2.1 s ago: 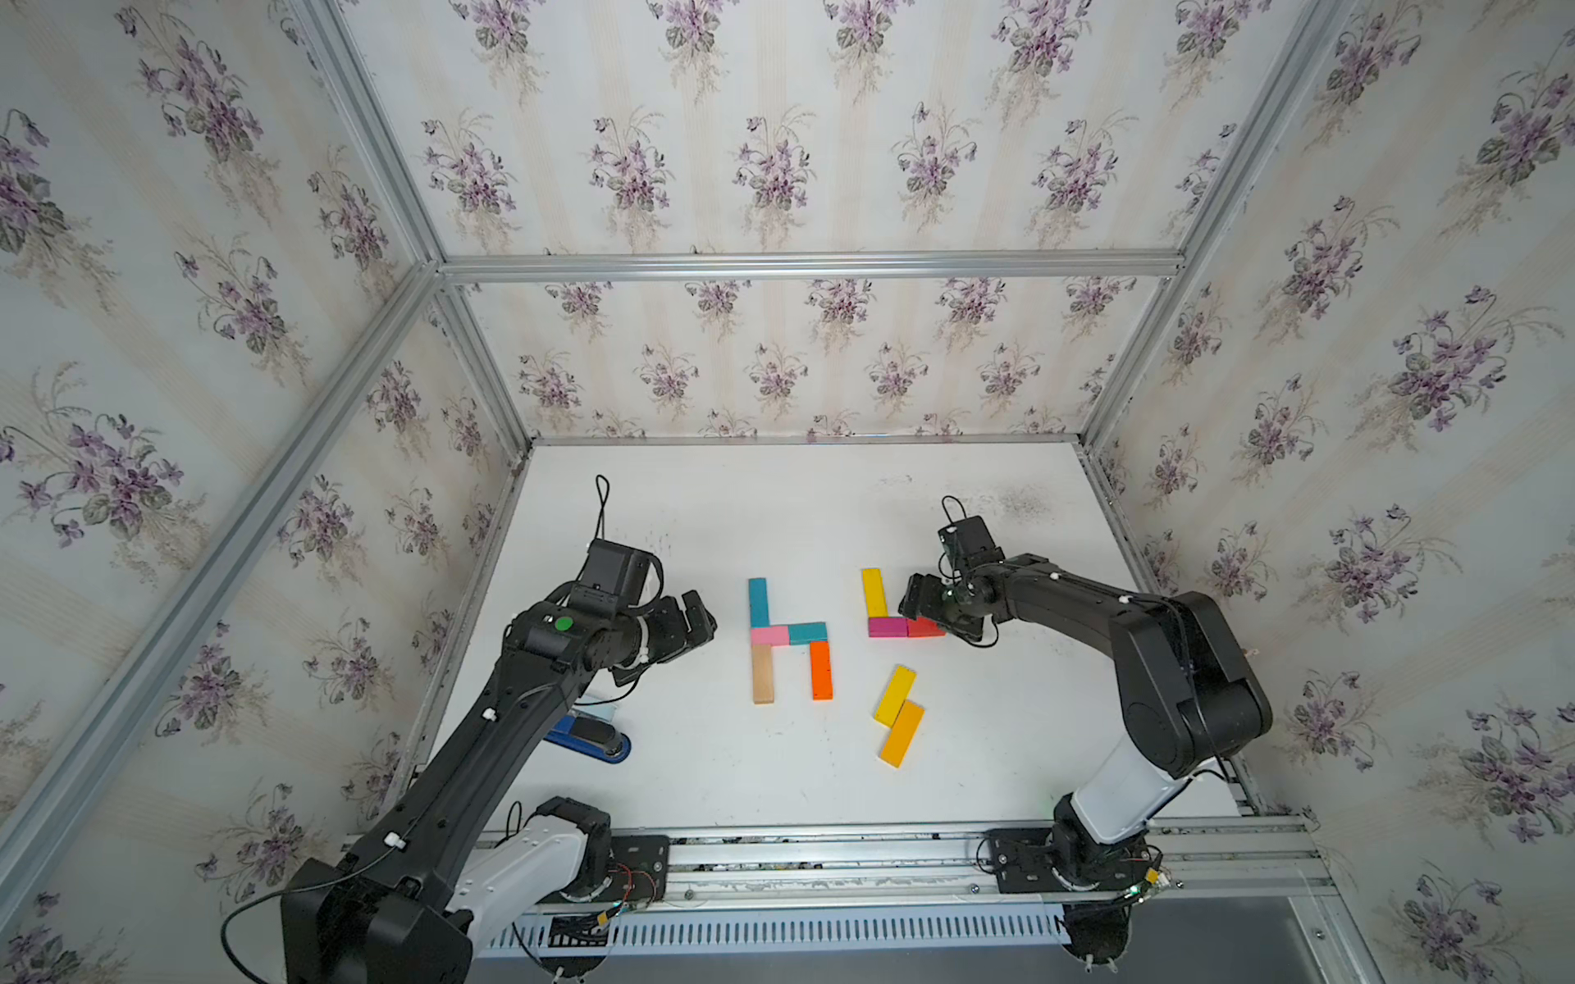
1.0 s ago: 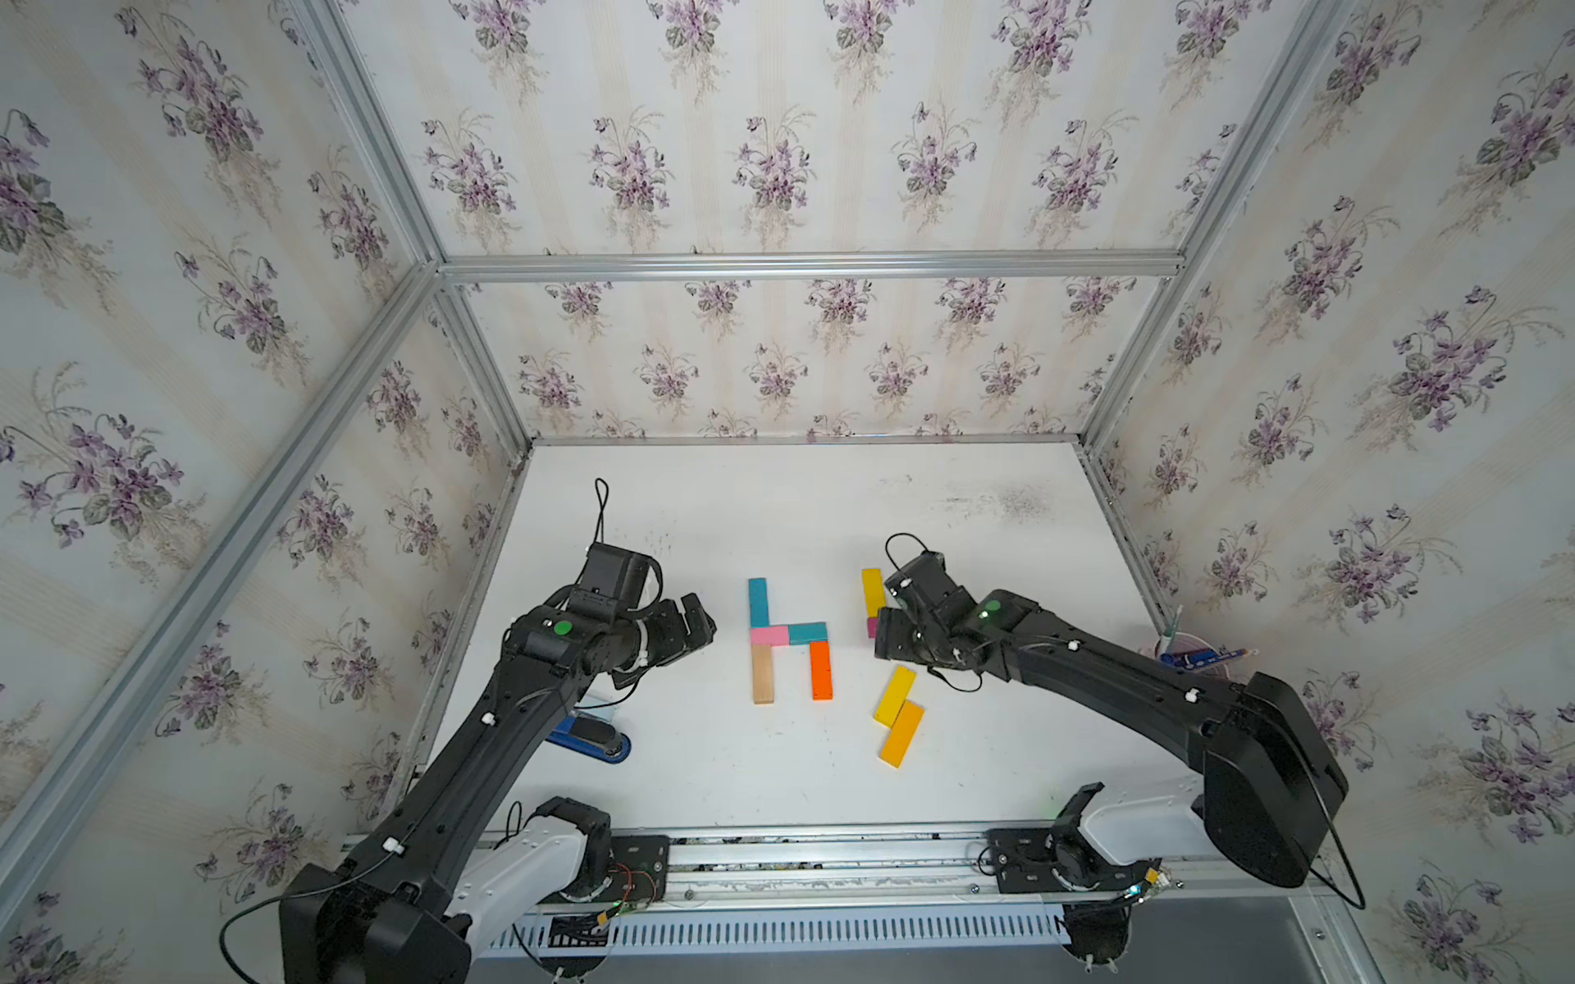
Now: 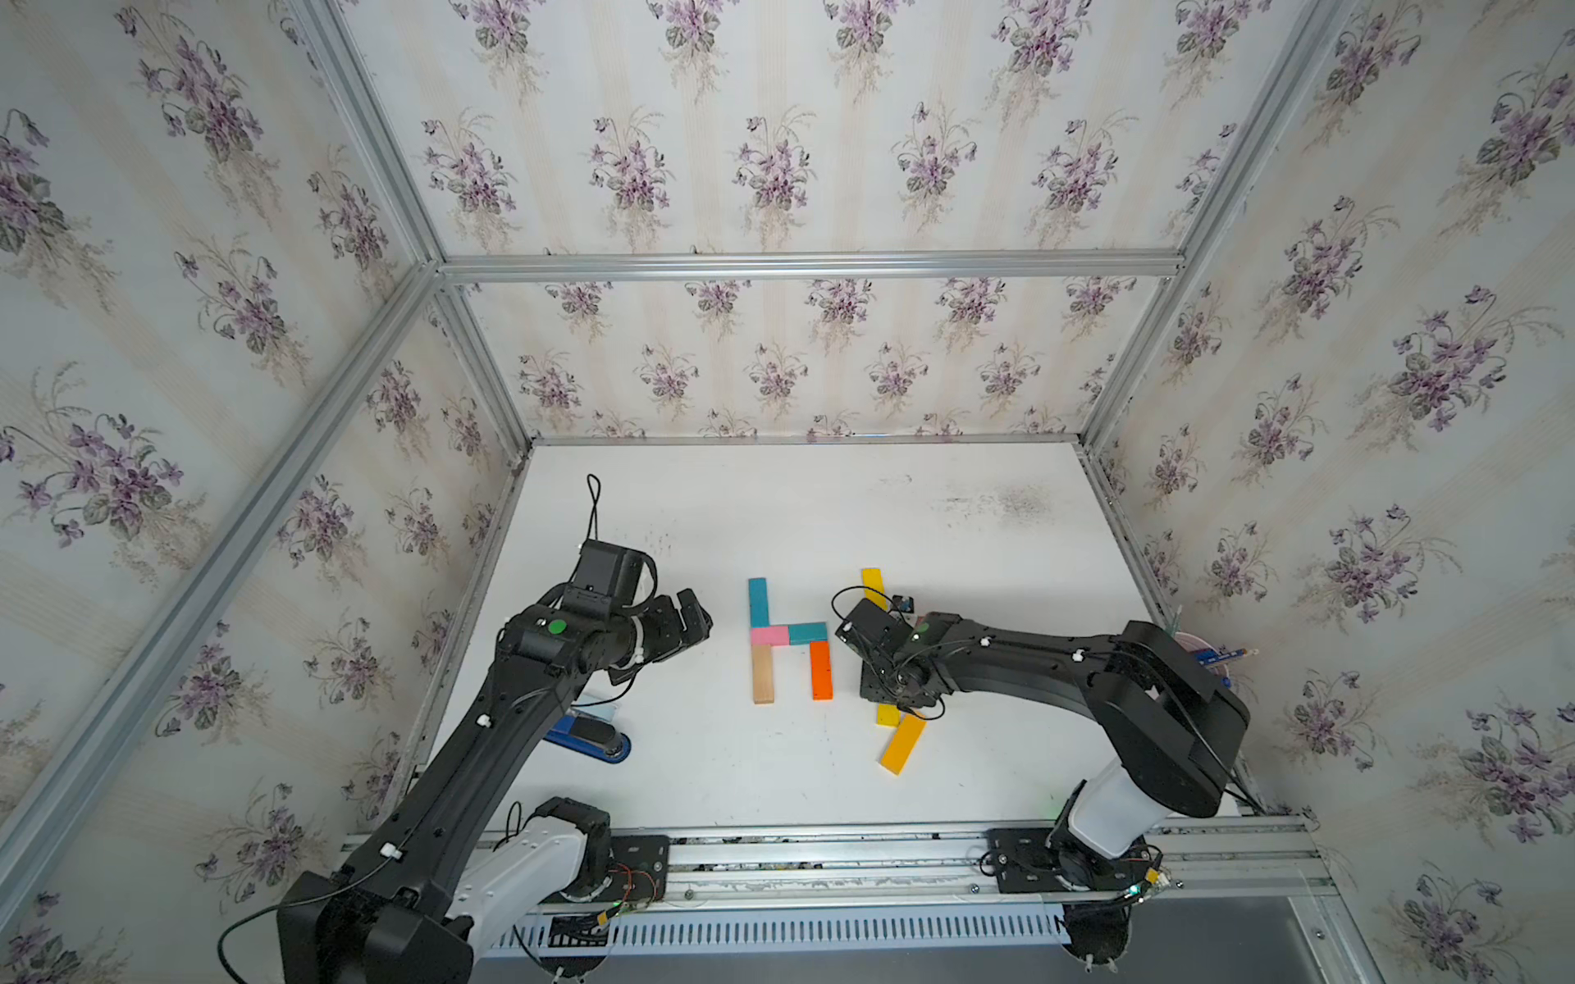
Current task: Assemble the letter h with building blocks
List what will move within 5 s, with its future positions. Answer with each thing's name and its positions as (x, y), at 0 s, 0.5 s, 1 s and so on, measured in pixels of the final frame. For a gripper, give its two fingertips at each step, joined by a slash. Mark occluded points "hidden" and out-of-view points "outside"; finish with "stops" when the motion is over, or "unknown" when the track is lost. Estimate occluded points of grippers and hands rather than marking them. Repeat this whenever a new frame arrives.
yellow block: (888, 696) (881, 680) (881, 680) (880, 675) stops
robot's right gripper: (878, 685)/(896, 688) (864, 672)/(893, 672) (870, 678)/(890, 678) (871, 669)/(887, 670) (867, 669)/(896, 669) (875, 670)/(891, 670) (867, 667)/(896, 667) (873, 667)/(891, 667) (866, 666)/(899, 666) (866, 645)/(905, 646) (887, 723)/(944, 734)

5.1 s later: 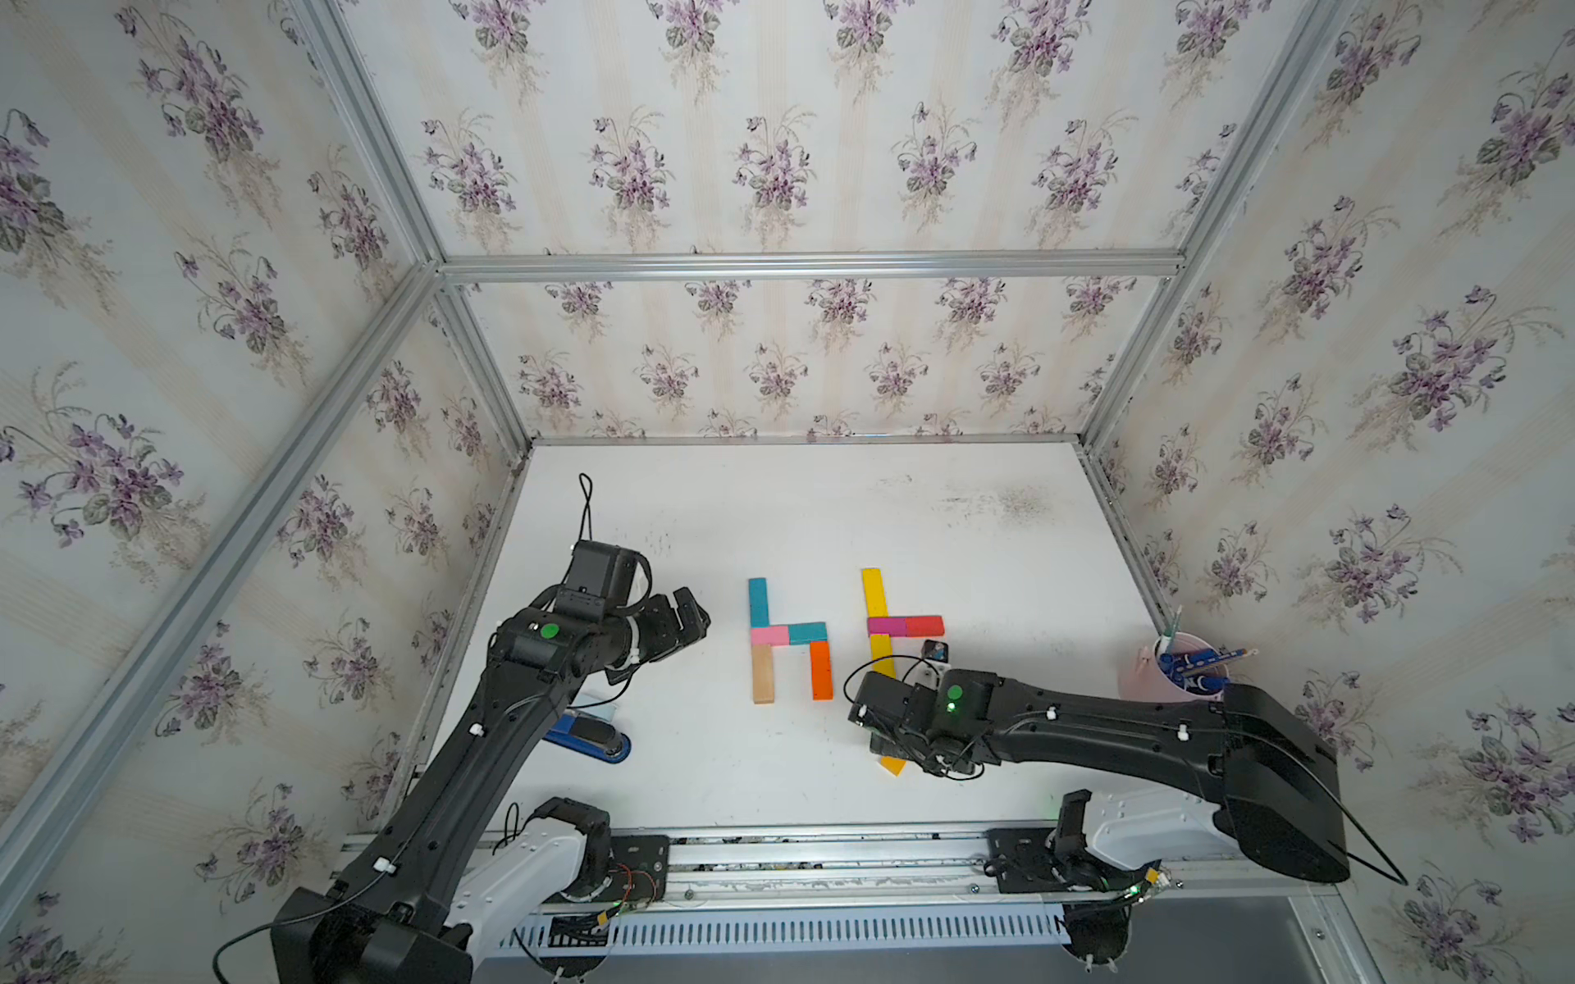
orange-yellow block: (906, 740) (925, 747) (947, 705) (951, 678) (940, 684) (940, 669) stops
robot's right gripper: (885, 729)/(942, 742) (901, 743)/(929, 752) (940, 700)/(956, 706) (943, 685)/(959, 687) (933, 677)/(949, 678) (934, 666)/(950, 666) stops

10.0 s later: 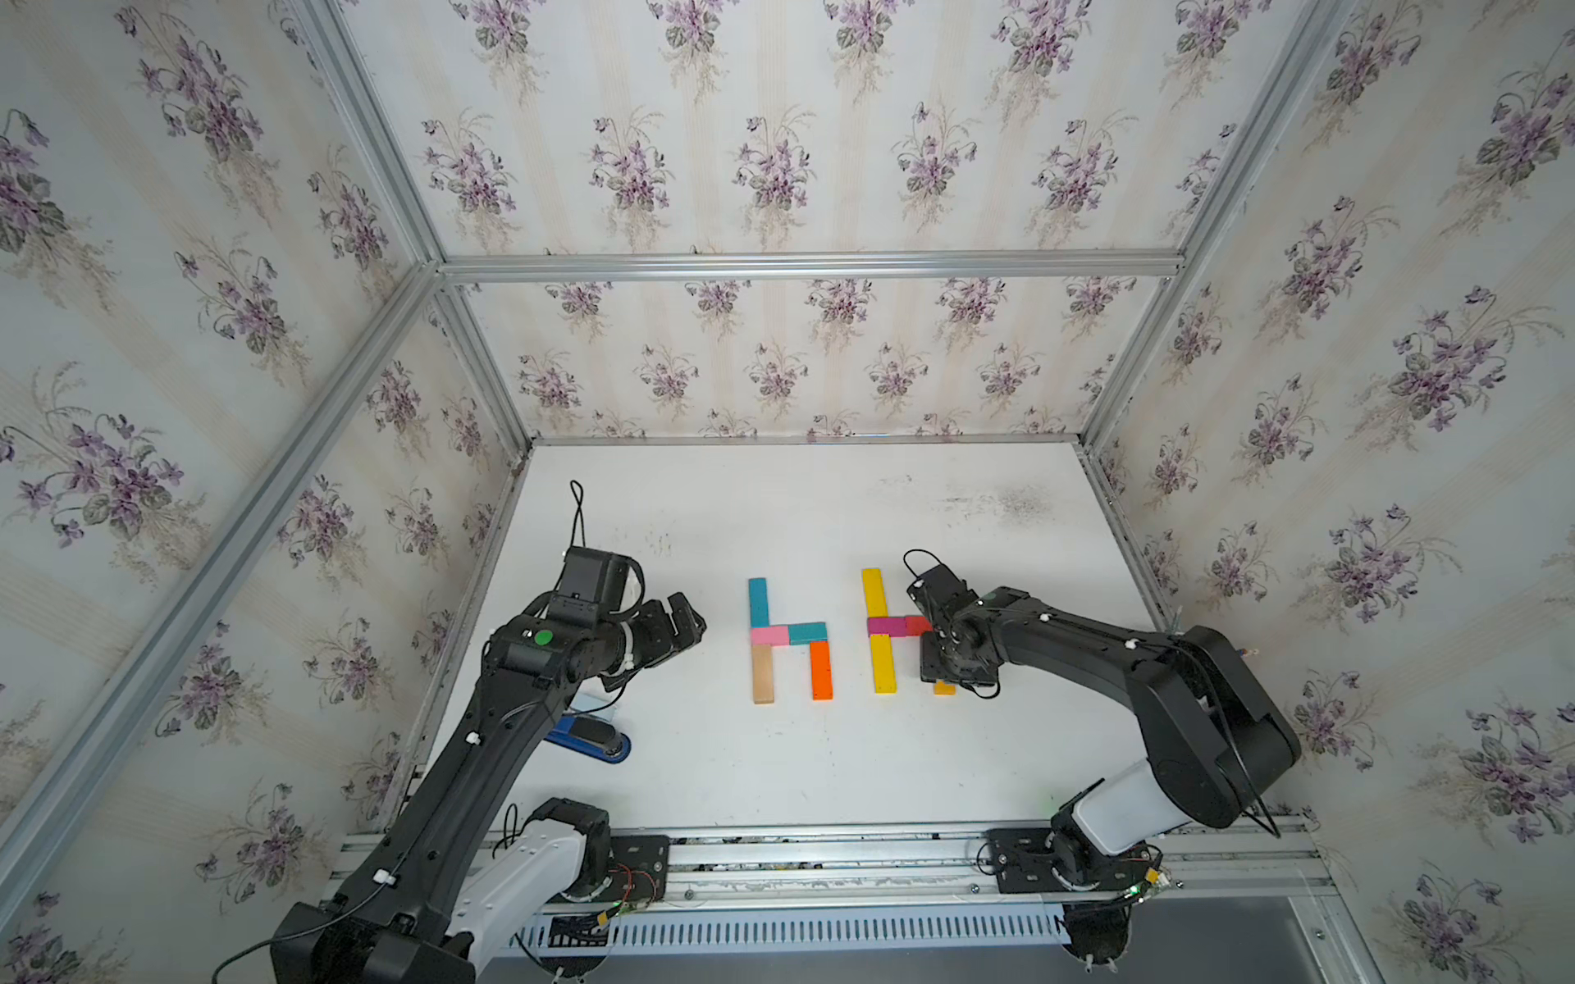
robot's right gripper: (929, 670)/(964, 672) (926, 685)/(965, 689) (922, 697)/(962, 709) (913, 685)/(951, 698) (915, 682)/(953, 695) (918, 655)/(956, 667) (932, 595)/(971, 606) (929, 601)/(963, 606) (926, 608)/(959, 612) (930, 566)/(966, 572) (926, 640)/(969, 645)

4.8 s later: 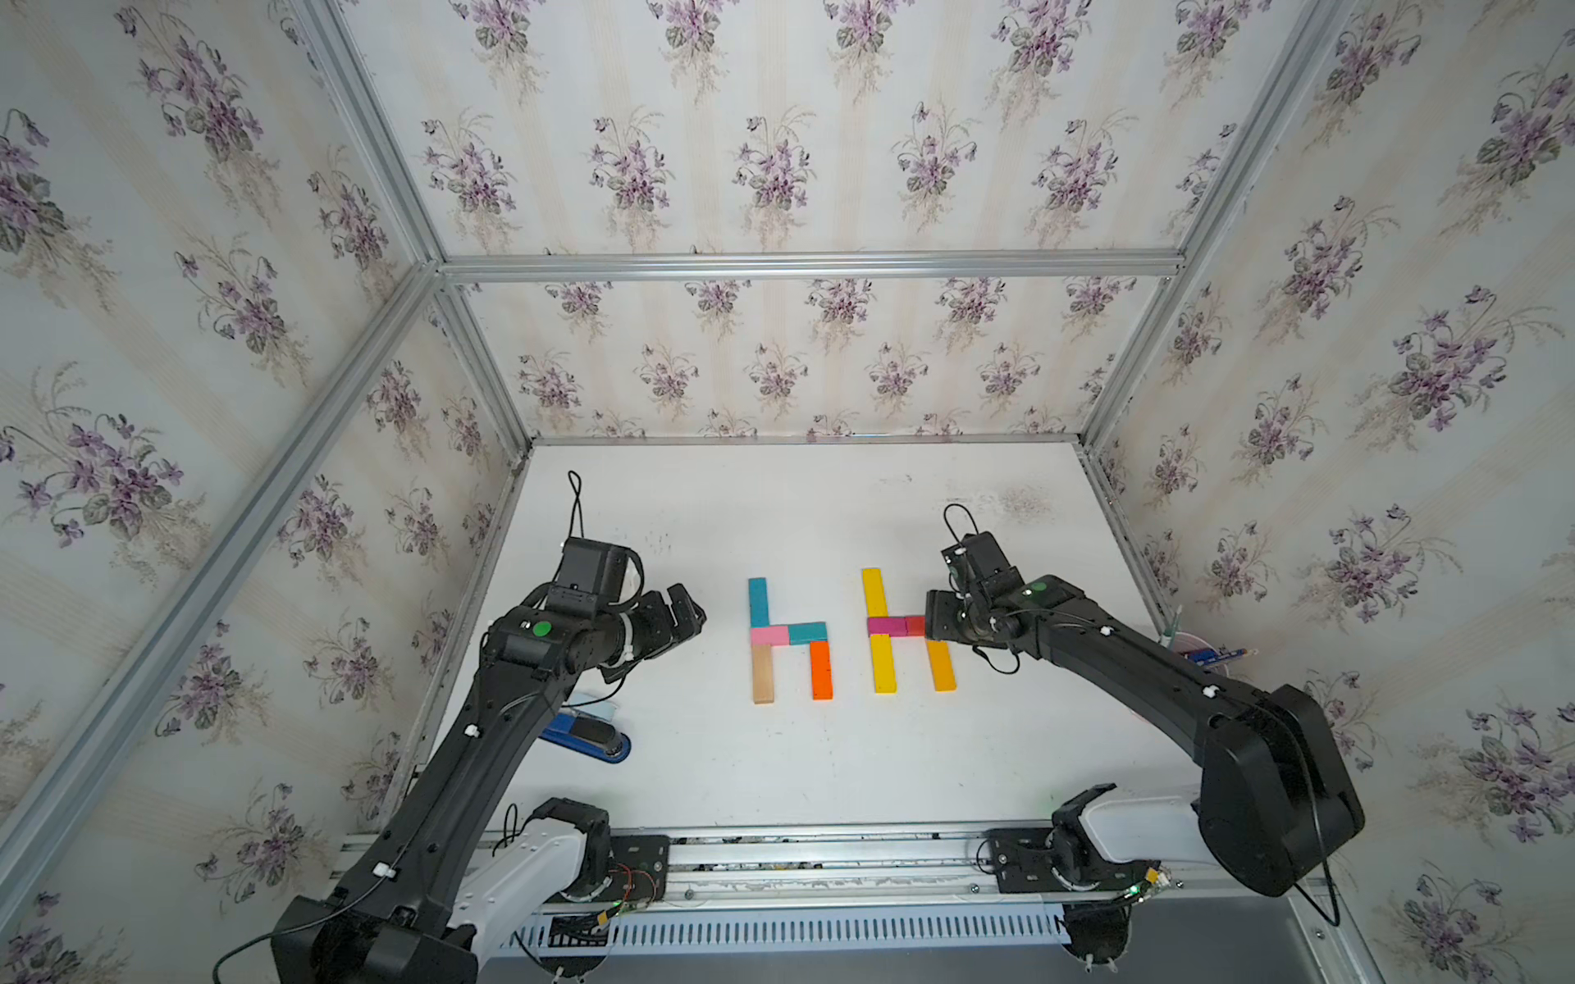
robot's left gripper: (648, 649)/(704, 616) (647, 654)/(703, 621) (647, 656)/(703, 623) (647, 655)/(703, 623) (647, 655)/(703, 623) (647, 654)/(703, 621) (646, 652)/(702, 620) (646, 652)/(702, 619) (636, 568)/(695, 538) (623, 595)/(684, 565) (623, 614)/(685, 584)
robot's right gripper: (927, 618)/(969, 623) (921, 658)/(963, 661) (923, 649)/(963, 653) (925, 646)/(962, 650) (927, 645)/(961, 649) (927, 646)/(963, 649) (916, 648)/(954, 650) (917, 634)/(954, 637) (928, 520)/(982, 528) (859, 563)/(904, 569) (839, 593)/(882, 597)

